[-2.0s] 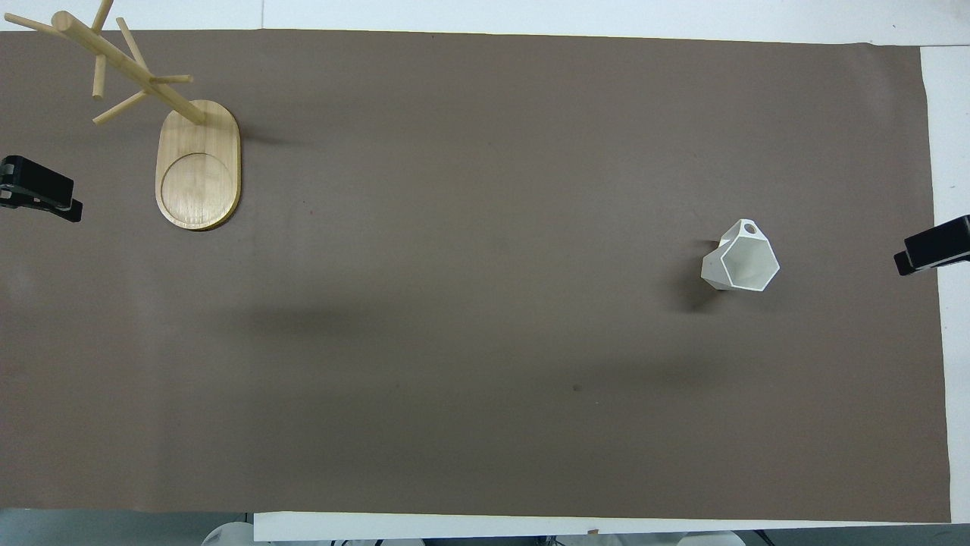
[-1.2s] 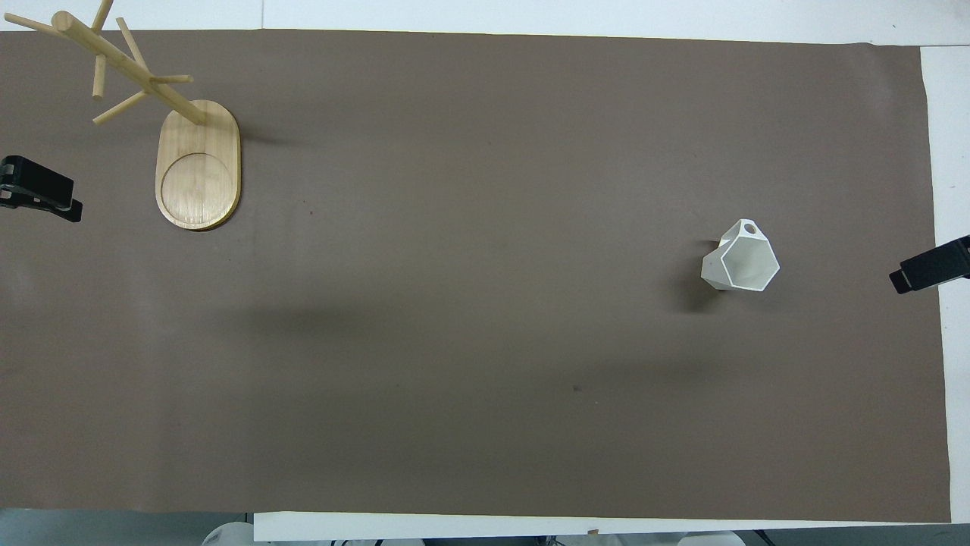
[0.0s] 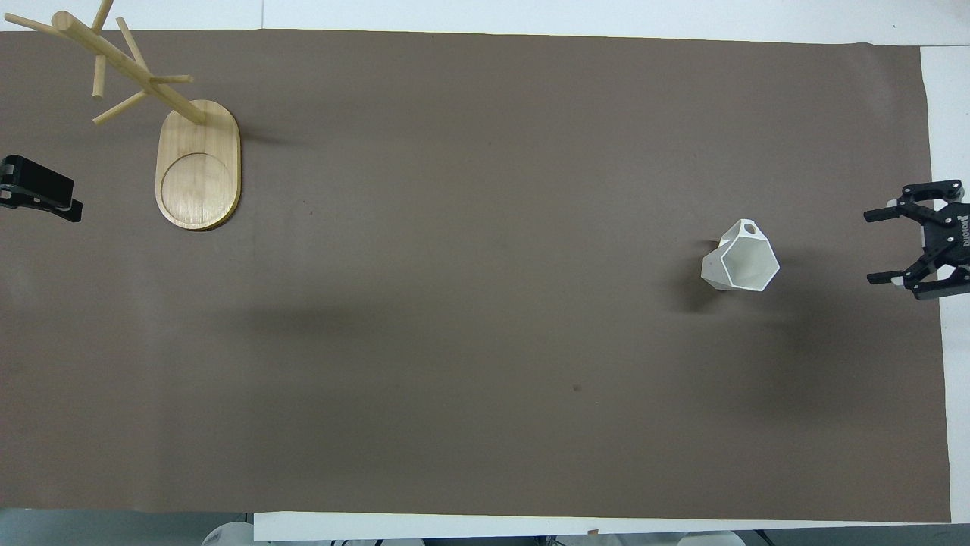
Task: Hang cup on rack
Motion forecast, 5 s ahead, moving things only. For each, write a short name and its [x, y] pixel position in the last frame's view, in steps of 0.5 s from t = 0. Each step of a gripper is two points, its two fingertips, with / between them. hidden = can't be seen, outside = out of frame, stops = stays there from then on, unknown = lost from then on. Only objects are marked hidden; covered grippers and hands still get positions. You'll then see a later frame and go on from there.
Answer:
white faceted cup: [741, 258] [741, 258] [741, 258] [741, 258] [741, 258] [741, 258] [741, 258] [734, 256] [688, 234] [578, 197] [452, 209]
robot's left gripper: [73, 214]/outside [73, 214]/outside [73, 214]/outside [73, 214]/outside [73, 214]/outside [69, 214]/outside [69, 214]/outside [69, 214]/outside [68, 214]/outside [146, 192]/[65, 200] [306, 201]/[228, 217]
robot's right gripper: [864, 219]/[867, 276] [808, 249]/[808, 305] [788, 260]/[787, 315] [760, 248]/[758, 303] [747, 240]/[743, 294] [740, 239]/[736, 293] [728, 239]/[726, 293] [723, 243]/[721, 288] [673, 216]/[672, 264] [564, 180]/[562, 232] [444, 192]/[433, 245]

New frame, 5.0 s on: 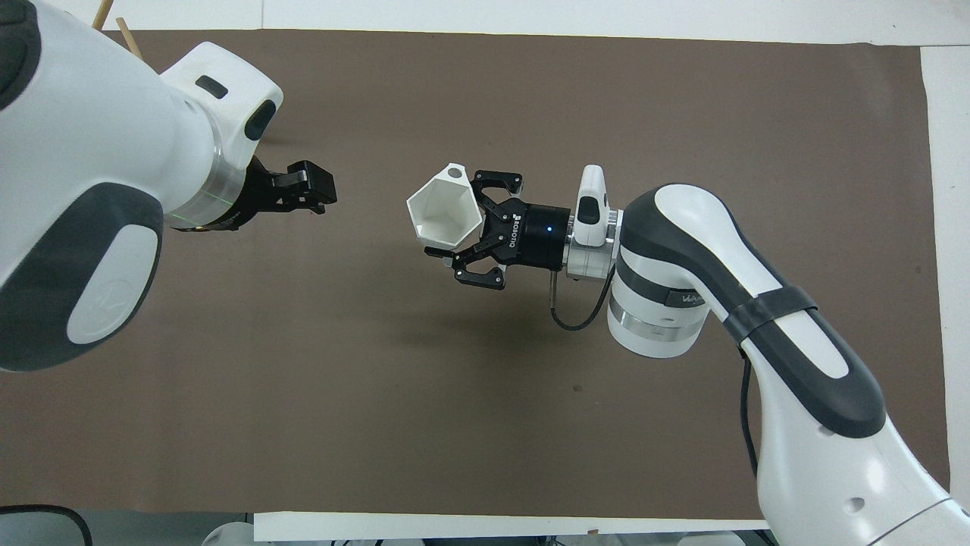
white faceted cup: [446, 209] [430, 217] [418, 228] [420, 226] [422, 226] [423, 225] [422, 221] [410, 203] [368, 161] [306, 145] [278, 139]
robot's left gripper: [310, 202]/[231, 218] [355, 209]/[278, 227] [395, 223]/[325, 241] [397, 224]/[340, 240] [396, 237]/[382, 242] [393, 242]/[390, 243] [395, 240]/[392, 241] [386, 230]/[383, 231] [344, 182]/[341, 184] [289, 172]/[287, 173] [263, 163]/[261, 164]
robot's right gripper: [442, 193]/[431, 246] [428, 200]/[416, 254] [415, 210]/[402, 263] [416, 210]/[403, 262] [419, 208]/[405, 260] [419, 209]/[405, 261] [433, 196]/[414, 259] [540, 169]/[531, 233] [703, 194]/[707, 255] [774, 177]/[769, 235] [855, 144]/[823, 201]

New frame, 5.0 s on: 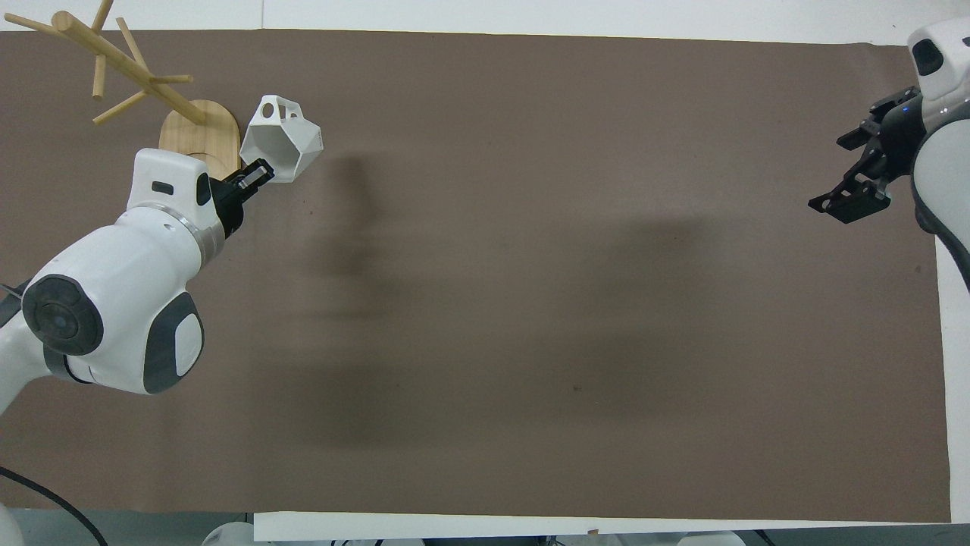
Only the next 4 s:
white faceted cup: [280, 141] [254, 123] [225, 107] [216, 97] [210, 98] [199, 102] [186, 102] stops
robot's left gripper: [265, 165]/[263, 166] [236, 151]/[234, 153] [215, 142]/[214, 144] [206, 124]/[205, 126] [203, 128]/[202, 130] [191, 133]/[190, 135] [177, 134]/[175, 139] [187, 131]/[167, 166] [123, 176]/[65, 216]
robot's right gripper: [845, 145]/[817, 203] [937, 226]/[863, 263] outside/[900, 275] [960, 271]/[874, 275] stops

